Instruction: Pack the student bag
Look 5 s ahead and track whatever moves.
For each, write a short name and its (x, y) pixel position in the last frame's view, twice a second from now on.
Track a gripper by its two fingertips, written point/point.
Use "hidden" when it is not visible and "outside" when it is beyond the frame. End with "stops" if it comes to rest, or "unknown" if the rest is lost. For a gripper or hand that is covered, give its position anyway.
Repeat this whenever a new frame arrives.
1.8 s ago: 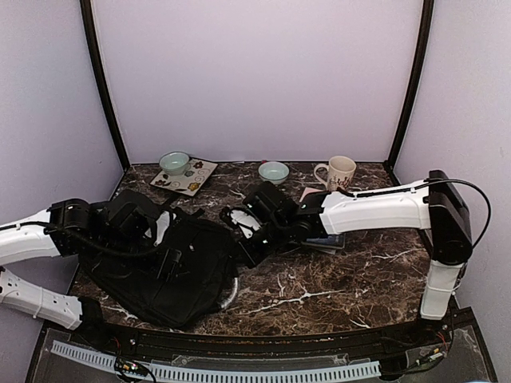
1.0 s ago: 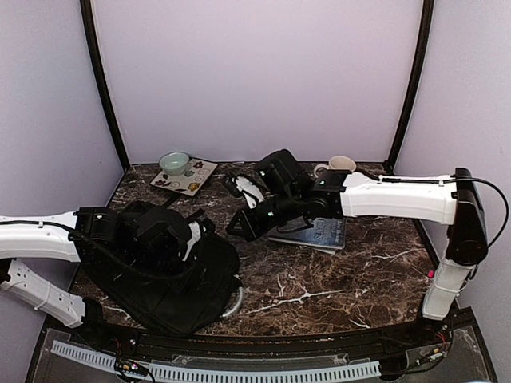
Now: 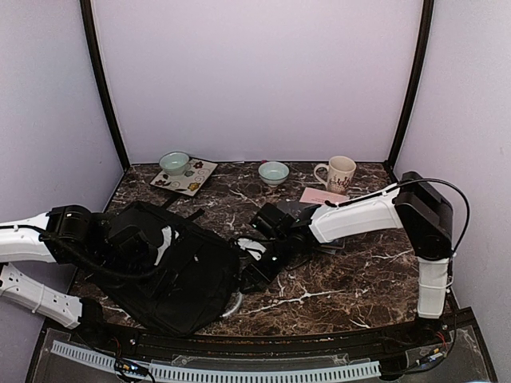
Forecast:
robot's left gripper: (167, 275)/(185, 289) (167, 272)/(185, 286) (167, 272)/(185, 285) (168, 272)/(186, 286) (170, 272)/(188, 285) (169, 274)/(187, 286) (172, 281)/(188, 295) (184, 295)/(203, 315) (202, 297)/(223, 312) (216, 296)/(216, 296) (214, 282)/(214, 282)
robot's right gripper: (242, 292)/(253, 280) (243, 293)/(251, 277) (233, 283)/(238, 272) (239, 289)/(244, 279) (236, 283)/(239, 277) (237, 281)/(237, 281) (238, 282)/(238, 282) (239, 285)/(239, 285) (241, 290)/(242, 290) (242, 290)/(242, 290) (239, 282)/(239, 282)

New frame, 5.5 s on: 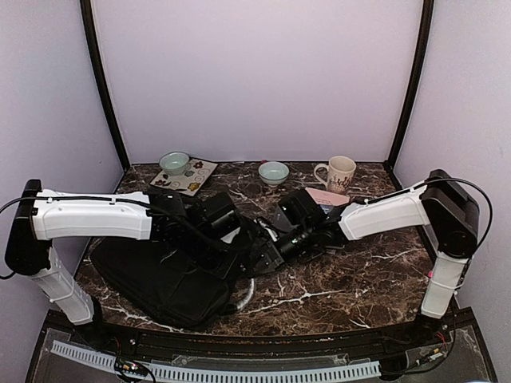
black backpack: (172, 270) (177, 269) (175, 268) (175, 268) (175, 269) (179, 265) (183, 262) (188, 261) (192, 256) (190, 248) (167, 225)
robot's left gripper: (231, 276)/(231, 276) (238, 276)/(238, 276) (239, 242)/(258, 245) (231, 251)/(249, 255) (230, 257)/(254, 264) (243, 260)/(243, 260) (244, 242)/(245, 242) (252, 239)/(253, 239) (246, 225)/(247, 225) (254, 207)/(255, 207) (209, 166)/(209, 165)
robot's right gripper: (247, 275)/(247, 275) (252, 278)/(252, 278) (248, 281)/(248, 281) (249, 281)/(250, 281) (250, 281)/(250, 281) (251, 280)/(251, 280) (253, 273)/(253, 273) (261, 275)/(261, 275) (258, 261)/(258, 261) (267, 243)/(267, 243) (282, 286)/(281, 286)

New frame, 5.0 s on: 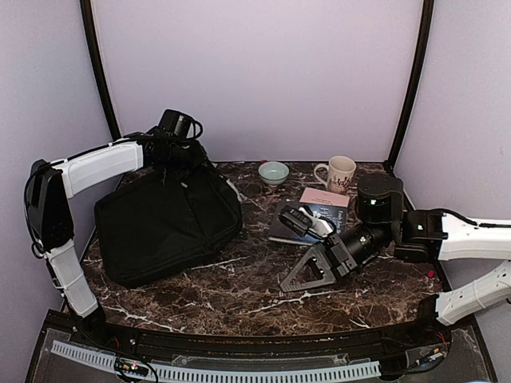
black backpack: (166, 225) (183, 232) (200, 238) (199, 236) (198, 235) (197, 233) (196, 231) (169, 255) (168, 259) stops
robot's left gripper: (207, 166)/(207, 166) (234, 175)/(234, 175) (248, 189)/(248, 189) (245, 189)/(245, 188) (250, 197)/(250, 196) (231, 181)/(232, 181) (192, 177)/(192, 176) (197, 207)/(197, 207) (201, 217)/(202, 216) (202, 219)/(203, 219) (210, 226)/(211, 226)
robot's right gripper: (282, 289)/(282, 289) (288, 204)/(308, 208) (258, 191)/(279, 203) (256, 199)/(269, 210) (261, 216)/(264, 218) (280, 225)/(281, 225) (274, 227)/(278, 228) (300, 210)/(322, 213) (353, 213)/(383, 221) (351, 227)/(373, 242) (344, 221)/(357, 238)

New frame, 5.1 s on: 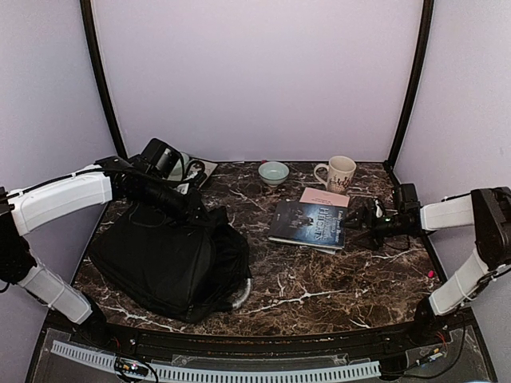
blue Wuthering Heights book: (308, 224) (308, 224) (307, 224) (312, 228) (315, 233) (314, 242) (314, 247) (312, 248) (304, 254) (295, 259) (289, 264)
pink Warm Chord book: (319, 219) (319, 219) (318, 218) (324, 220) (329, 224) (330, 230) (331, 234) (331, 234) (332, 234) stops
robot's left gripper: (213, 225)/(213, 225) (218, 221)/(218, 221) (221, 217)/(221, 217) (221, 217)/(221, 217) (222, 218)/(223, 217) (225, 220)/(225, 220) (225, 221)/(225, 221) (222, 223)/(223, 223) (220, 224)/(221, 224) (223, 227)/(224, 227) (225, 227)/(226, 227)
robot's right gripper: (341, 224)/(353, 240) (336, 222)/(342, 233) (336, 225)/(338, 229) (343, 223)/(345, 227) (340, 251)/(348, 260) (342, 236)/(360, 251) (340, 234)/(360, 248) (341, 224)/(360, 235) (329, 236)/(345, 246) (324, 244)/(336, 256) (314, 257)/(325, 268)

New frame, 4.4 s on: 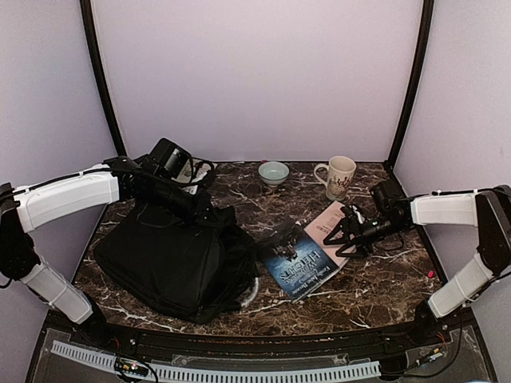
black backpack: (176, 262) (177, 262) (177, 259) (177, 259) (169, 264) (162, 268) (167, 265) (175, 259) (183, 253) (190, 249) (195, 248)
blue Wuthering Heights book: (296, 259) (290, 264) (279, 265) (275, 266) (274, 266) (270, 265) (272, 263) (281, 259) (289, 256) (283, 254) (268, 253)
robot's left gripper: (222, 226)/(223, 226) (225, 227)/(225, 227) (229, 228)/(229, 228) (229, 227)/(230, 227) (221, 230)/(222, 230) (223, 273)/(224, 273) (233, 276)/(233, 276) (233, 271)/(233, 271) (237, 227)/(238, 227) (245, 213)/(246, 213) (249, 212)/(249, 212)
robot's right gripper: (325, 243)/(337, 255) (317, 253)/(327, 265) (302, 258)/(312, 271) (280, 263)/(289, 277) (292, 261)/(310, 269) (278, 266)/(295, 277) (267, 264)/(277, 277) (272, 265)/(283, 275) (286, 253)/(299, 260) (268, 251)/(282, 258) (252, 244)/(270, 253)

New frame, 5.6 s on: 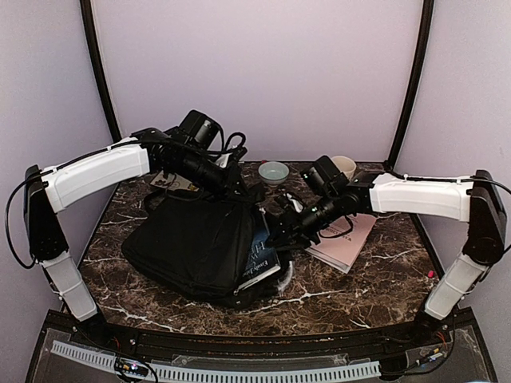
blue Wuthering Heights book: (249, 251) (225, 246) (224, 245) (223, 245) hidden hidden hidden hidden hidden hidden hidden
pink Warm Chord book: (338, 236) (338, 236) (338, 236) (338, 236) (338, 236) (337, 236) (329, 232) (322, 229) (316, 226) (313, 222) (308, 207)
robot's left gripper: (253, 201)/(253, 201) (255, 198)/(255, 198) (246, 191)/(246, 190) (248, 205)/(248, 205) (249, 210)/(249, 210) (244, 214)/(244, 214) stops
robot's right gripper: (267, 245)/(273, 249) (245, 237)/(247, 238) (253, 214)/(271, 222) (340, 212)/(366, 229) (345, 245)/(365, 261) (334, 250)/(352, 264) (335, 252)/(346, 260) (337, 249)/(337, 250) (338, 241)/(338, 242) (338, 233)/(338, 234) (337, 224)/(337, 224)

